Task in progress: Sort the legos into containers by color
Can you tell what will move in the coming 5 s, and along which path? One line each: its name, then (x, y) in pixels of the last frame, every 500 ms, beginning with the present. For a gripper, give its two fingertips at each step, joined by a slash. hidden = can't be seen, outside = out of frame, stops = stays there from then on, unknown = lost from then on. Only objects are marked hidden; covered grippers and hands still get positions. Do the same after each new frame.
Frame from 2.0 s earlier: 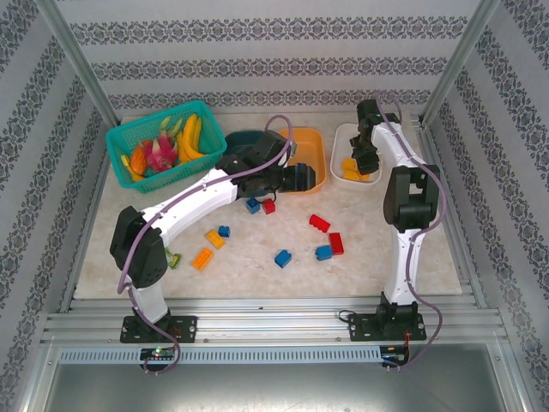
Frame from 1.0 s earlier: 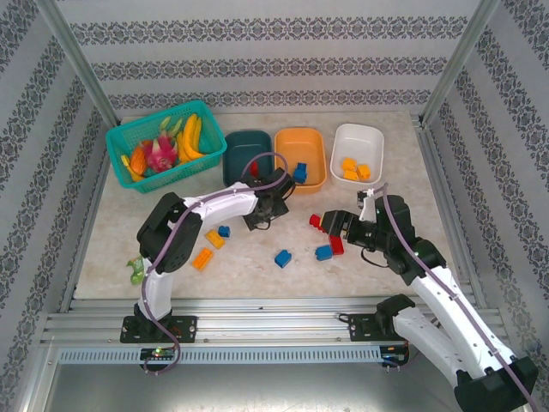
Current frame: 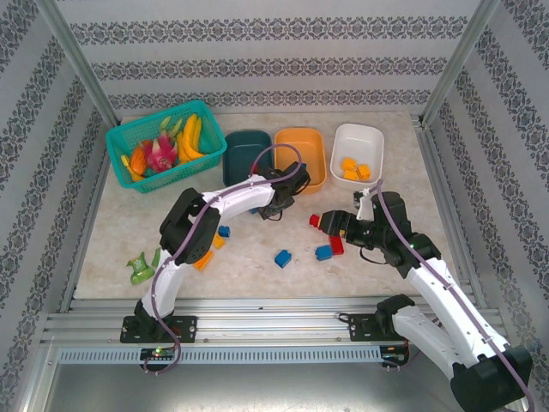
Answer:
blue lego brick: (323, 252) (323, 252) (323, 252) (323, 252) (323, 252) (323, 252) (323, 252) (318, 234) (313, 216) (312, 196) (312, 175)
robot's left gripper: (266, 211)/(278, 203) (270, 210)/(278, 206) (260, 185)/(268, 181) (238, 176)/(247, 174) (236, 181)/(251, 178) (242, 171)/(268, 167) (239, 223)/(266, 225) (236, 223)/(263, 225) (237, 221)/(265, 221) (239, 180)/(263, 169) (245, 172)/(268, 160)
robot's right gripper: (320, 221)/(336, 228) (320, 221)/(336, 228) (309, 208)/(326, 214) (297, 188)/(315, 196) (298, 190)/(317, 199) (319, 222)/(338, 232) (322, 245)/(335, 264) (319, 245)/(328, 262) (318, 232)/(324, 239) (300, 167)/(309, 171) (308, 167)/(316, 169)

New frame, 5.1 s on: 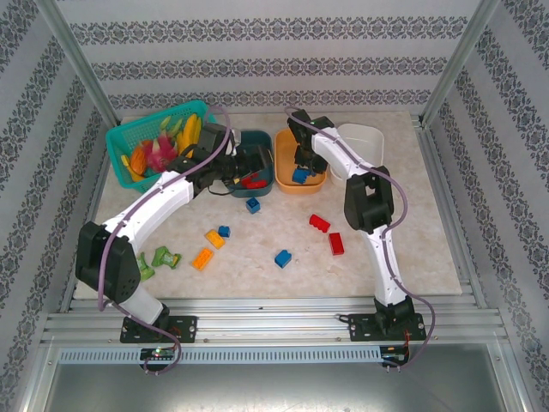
long red lego brick: (319, 223) (319, 223) (319, 223) (319, 223) (319, 223) (319, 223) (317, 221) (298, 198) (261, 156) (263, 163) (264, 166)
robot's left gripper: (246, 173)/(269, 161) (244, 174)/(266, 162) (221, 196)/(245, 184) (227, 217)/(251, 206) (280, 223)/(302, 209) (311, 230)/(326, 216) (317, 226)/(321, 221) (293, 192)/(299, 188) (261, 154)/(267, 152) (260, 160)/(266, 159) (257, 163)/(270, 160)
robot's right gripper: (309, 169)/(317, 171) (301, 160)/(319, 164) (295, 153)/(316, 156) (305, 190)/(327, 191) (316, 219)/(346, 220) (331, 228)/(361, 231) (333, 231)/(363, 234) (325, 224)/(354, 228) (307, 186)/(333, 198) (304, 174)/(329, 189) (304, 174)/(328, 188)

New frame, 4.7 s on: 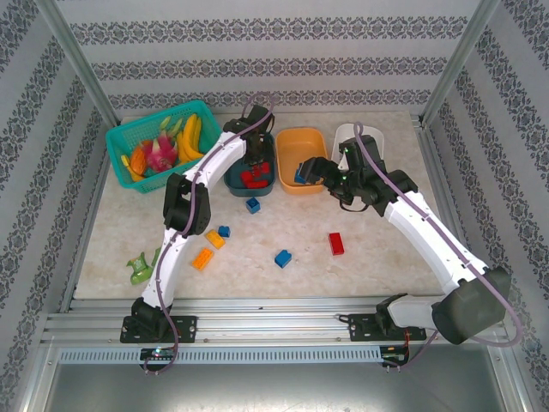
long orange lego brick: (202, 258) (202, 258) (202, 258) (202, 258) (202, 258) (205, 261) hidden hidden (349, 150) stops
robot's left gripper: (258, 162)/(268, 159) (254, 158)/(269, 154) (185, 201)/(207, 190) (138, 257)/(159, 244) (131, 267)/(152, 253) (135, 270)/(156, 258) (153, 274)/(173, 264) (209, 221)/(228, 210) (261, 181)/(280, 172) (294, 150)/(313, 141) (286, 162)/(306, 154)
robot's right gripper: (304, 174)/(328, 188) (295, 178)/(321, 188) (233, 239)/(258, 232) (202, 254)/(226, 248) (195, 259)/(220, 264) (202, 260)/(217, 266) (213, 253)/(221, 255) (307, 175)/(315, 178) (344, 146)/(351, 149) (347, 148)/(355, 153) (343, 144)/(358, 153)

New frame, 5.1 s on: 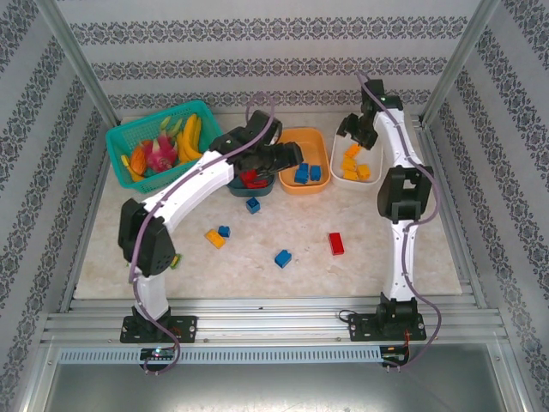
small blue lego brick: (224, 231) (224, 231) (224, 231) (224, 231) (226, 227) (230, 221) hidden hidden hidden hidden (285, 169)
robot's left gripper: (277, 168)/(298, 160) (230, 207)/(256, 203) (214, 223)/(240, 226) (217, 226)/(236, 229) (219, 231)/(232, 233) (227, 220)/(237, 221) (274, 158)/(283, 158) (290, 157)/(298, 157) (290, 162)/(300, 162) (289, 157)/(304, 155) (219, 169)/(243, 161)
robot's right gripper: (343, 136)/(359, 145) (301, 174)/(322, 178) (287, 235)/(308, 236) (283, 234)/(302, 235) (282, 235)/(302, 236) (293, 223)/(314, 226) (340, 175)/(360, 190) (338, 162)/(354, 180) (333, 160)/(347, 180) (331, 157)/(347, 175) (261, 218)/(284, 213)

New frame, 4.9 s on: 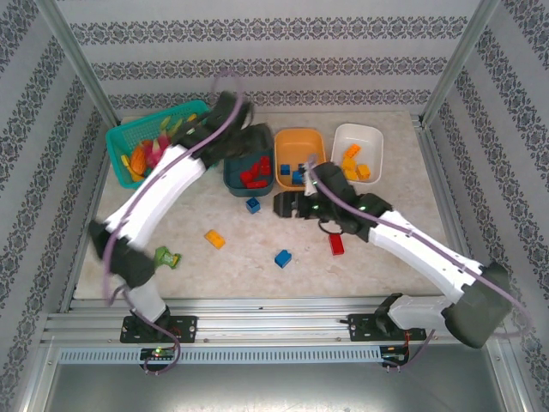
yellow-orange lego brick: (214, 239) (214, 239) (214, 239) (214, 239) hidden hidden (365, 150) (363, 158) stops
robot's left gripper: (245, 147)/(267, 140) (163, 248)/(187, 237) (151, 269)/(173, 257) (156, 268)/(177, 258) (213, 221)/(233, 214) (295, 175)/(314, 171) (324, 160)/(341, 156) (325, 163)/(342, 159) (318, 187)/(338, 182) (322, 229)/(345, 223) (328, 250)/(349, 244)
robot's right gripper: (277, 203)/(300, 202) (215, 245)/(234, 234) (211, 246)/(228, 234) (214, 240)/(220, 235) (269, 182)/(276, 180) (357, 153)/(364, 154) (367, 148)/(374, 150) (360, 150)/(376, 154) (366, 144)/(384, 152) (371, 221)/(394, 233) (364, 252)/(384, 264)

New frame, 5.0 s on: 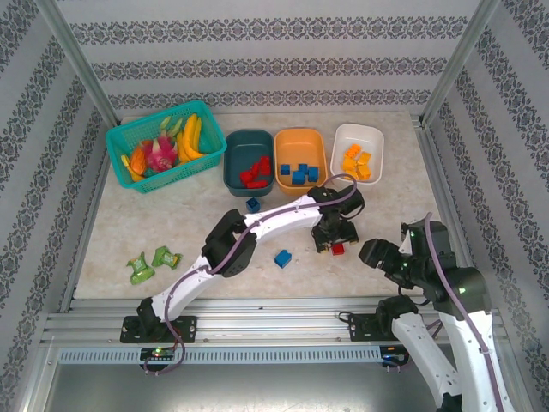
long red lego brick: (336, 244) (334, 243) (333, 242) hidden hidden (250, 157) stops
robot's left gripper: (328, 250)/(349, 244) (326, 250)/(339, 246) (320, 239)/(329, 237) (272, 169)/(281, 167) (245, 151)/(253, 149) (243, 157)/(254, 155) (242, 147)/(258, 141) (199, 179)/(227, 166) (181, 232)/(204, 218) (181, 240)/(202, 226) (199, 229)/(219, 214)
robot's right gripper: (364, 252)/(384, 265) (362, 255)/(382, 268) (352, 245)/(370, 256) (325, 200)/(336, 213) (290, 173)/(304, 186) (288, 171)/(302, 183) (279, 187)/(299, 192) (251, 210)/(272, 204) (247, 213)/(265, 204) (250, 207)/(257, 203) (259, 194)/(268, 190)

